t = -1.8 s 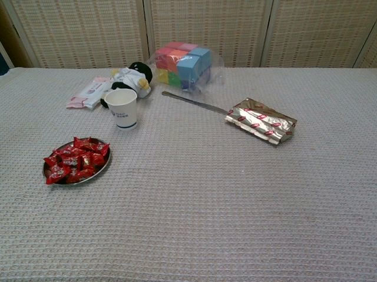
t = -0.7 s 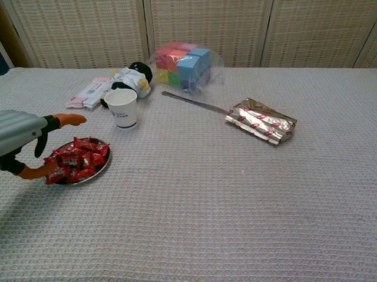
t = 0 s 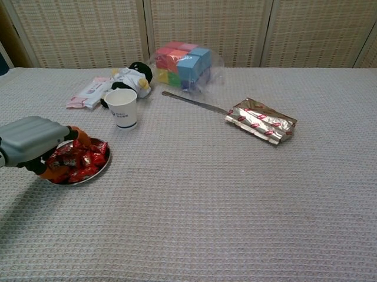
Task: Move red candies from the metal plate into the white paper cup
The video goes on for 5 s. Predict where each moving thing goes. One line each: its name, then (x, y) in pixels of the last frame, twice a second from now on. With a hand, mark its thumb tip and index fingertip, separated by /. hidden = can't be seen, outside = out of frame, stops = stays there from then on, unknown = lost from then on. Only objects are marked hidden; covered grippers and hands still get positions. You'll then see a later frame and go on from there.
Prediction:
red wrapped candy: (71, 160) (71, 158) (69, 150) (74, 124) (104, 90) (119, 88) (129, 95) hidden hidden hidden hidden
red wrapped candy: (53, 161) (47, 165) stops
red wrapped candy: (73, 153) (72, 155) (71, 161) stops
robot hand with orange fingertips: (70, 168)/(90, 147) (74, 165)/(81, 154) (76, 156)/(78, 147) (82, 130)/(84, 123) (110, 96)/(112, 90) (125, 93)/(126, 87) (130, 95)/(136, 87) (123, 98)/(134, 84) (65, 153)/(91, 114) (35, 173)/(64, 135) (42, 174)/(62, 151)

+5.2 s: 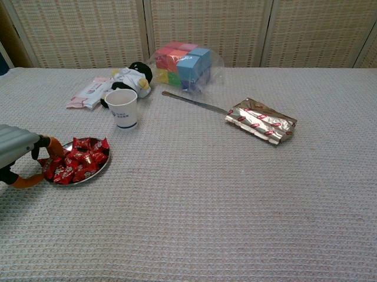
red wrapped candy: (48, 167) (46, 169) (43, 168) (53, 149) (77, 106) (108, 92) (121, 92) hidden (125, 105) stops
red wrapped candy: (59, 172) (61, 170) (61, 167) (61, 165) stops
red wrapped candy: (67, 175) (74, 171) stops
robot hand with orange fingertips: (44, 175)/(61, 158) (48, 175)/(56, 165) (51, 172)/(50, 167) (62, 154)/(59, 149) (85, 111)/(83, 106) (116, 96)/(113, 93) (128, 98)/(126, 93) (129, 98)/(138, 85) (118, 102)/(133, 78) (76, 162)/(103, 120) (87, 168)/(111, 131)

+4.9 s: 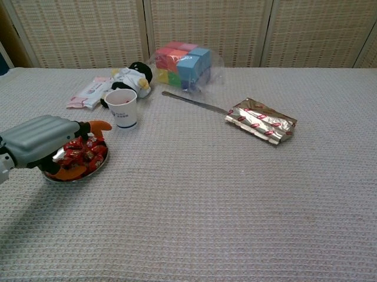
red wrapped candy: (88, 155) (88, 155) (86, 156) (81, 156) (80, 150) (82, 129) (104, 93) (124, 84) (128, 88) hidden hidden
red wrapped candy: (62, 164) (62, 164) (60, 163) (55, 163) (51, 163) stops
robot hand with orange fingertips: (86, 168)/(111, 129) (89, 169)/(110, 139) (88, 169)/(98, 155) (86, 164)/(91, 158) (89, 157)/(91, 152) (93, 134)/(94, 131) (115, 99)/(115, 95) (135, 90)/(134, 86) (137, 93)/(138, 89) (134, 93)/(142, 84) (117, 109)/(134, 79)

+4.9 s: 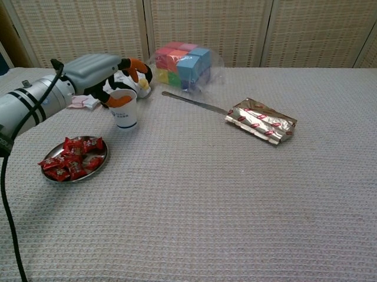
red wrapped candy: (69, 160) (69, 160) (69, 160) (65, 160) (61, 162) (56, 162) (56, 156) (68, 131) (98, 100) (117, 95) (118, 100)
red wrapped candy: (51, 163) (51, 163) (51, 163) (49, 164) (46, 165) (39, 172) (34, 177) stops
robot hand with orange fingertips: (131, 98)/(147, 72) (58, 157)/(85, 107) (61, 165)/(85, 129) (67, 169)/(84, 148) (70, 169)/(79, 157) (68, 168)/(72, 159) (68, 162)/(70, 155) (81, 135)/(81, 131) (111, 104)/(110, 100) (129, 96)/(131, 92) (121, 95)/(131, 80)

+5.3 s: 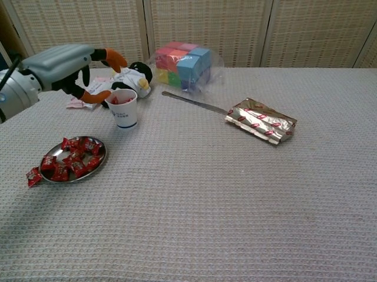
red wrapped candy: (34, 177) (34, 177) (34, 177) (34, 177) (33, 178) (35, 178) (32, 170) (39, 170) (59, 126) (108, 89) (121, 99)
robot hand with orange fingertips: (111, 92)/(126, 66) (10, 171)/(33, 132) (21, 184)/(40, 148) (26, 185)/(40, 158) (31, 184)/(37, 171) (33, 182)/(39, 171) (31, 173)/(34, 164) (35, 174)/(37, 165) (55, 129)/(57, 120) (104, 90)/(105, 82) (117, 95)/(125, 76)

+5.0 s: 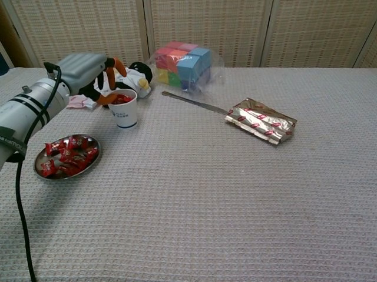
red wrapped candy: (78, 162) (78, 162) (78, 162) (78, 162) (80, 162) (77, 164) (75, 160) (76, 140) (95, 101) (117, 89) (127, 92)
robot hand with orange fingertips: (117, 95)/(125, 76) (94, 116)/(108, 81) (63, 160)/(81, 123) (78, 165)/(94, 141) (77, 167)/(88, 152) (72, 169)/(79, 157) (70, 164)/(78, 154) (73, 145)/(78, 137) (94, 105)/(97, 97) (114, 92)/(118, 82) (117, 93)/(125, 70)

